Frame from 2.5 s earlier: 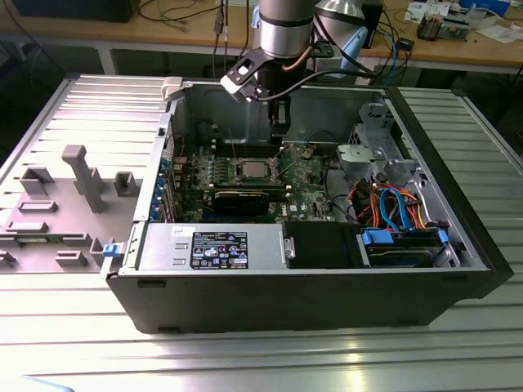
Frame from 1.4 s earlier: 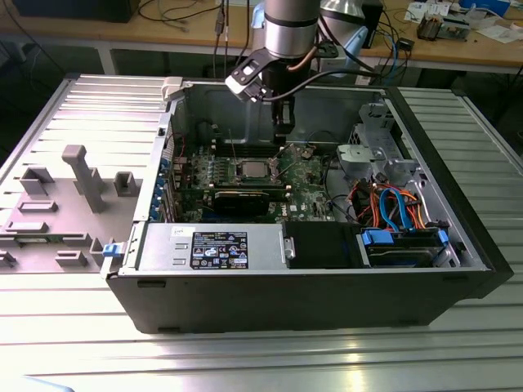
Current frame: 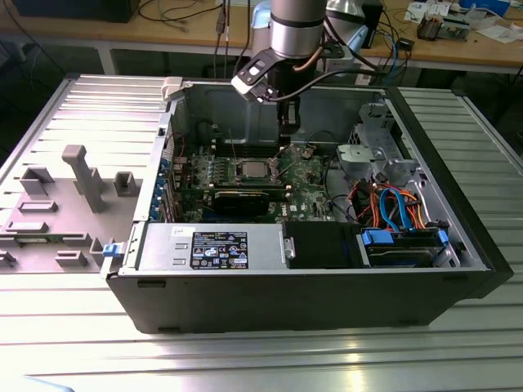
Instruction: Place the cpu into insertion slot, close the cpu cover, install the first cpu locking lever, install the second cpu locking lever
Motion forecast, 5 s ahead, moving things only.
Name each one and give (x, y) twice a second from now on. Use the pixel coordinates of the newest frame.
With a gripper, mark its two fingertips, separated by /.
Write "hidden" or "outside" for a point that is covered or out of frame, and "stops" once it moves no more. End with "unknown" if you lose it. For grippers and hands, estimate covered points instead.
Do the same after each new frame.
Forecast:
gripper: (282, 144)/(282, 144) (285, 144)/(285, 144) (287, 144)/(286, 144) (288, 144)/(288, 144) (289, 144)/(289, 144) (290, 144)/(290, 144) (291, 144)/(291, 144) (292, 144)/(292, 144) (292, 144)/(292, 144) (293, 144)/(293, 144) (298, 145)/(298, 145)

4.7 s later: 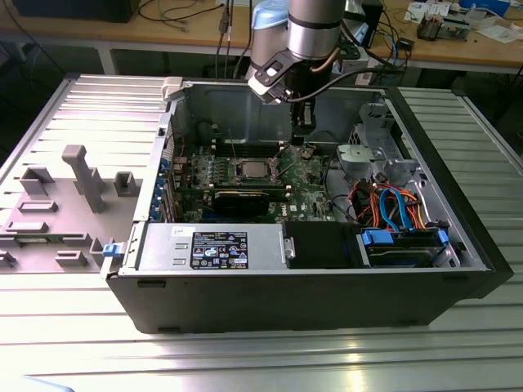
gripper: (295, 144)/(295, 144) (300, 146)/(300, 145) (304, 147)/(304, 146) (304, 149)/(304, 148) (304, 153)/(304, 153) stops

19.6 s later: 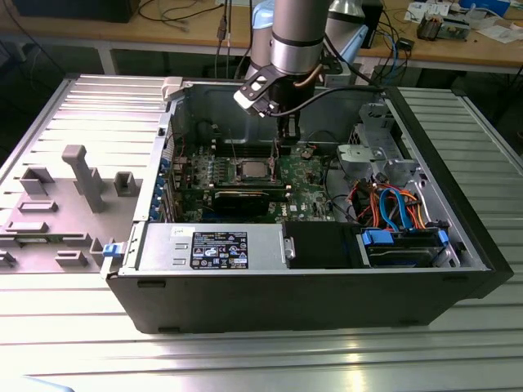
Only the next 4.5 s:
metal CPU socket cover: (274, 157) (273, 157) (265, 161) (254, 168) stops

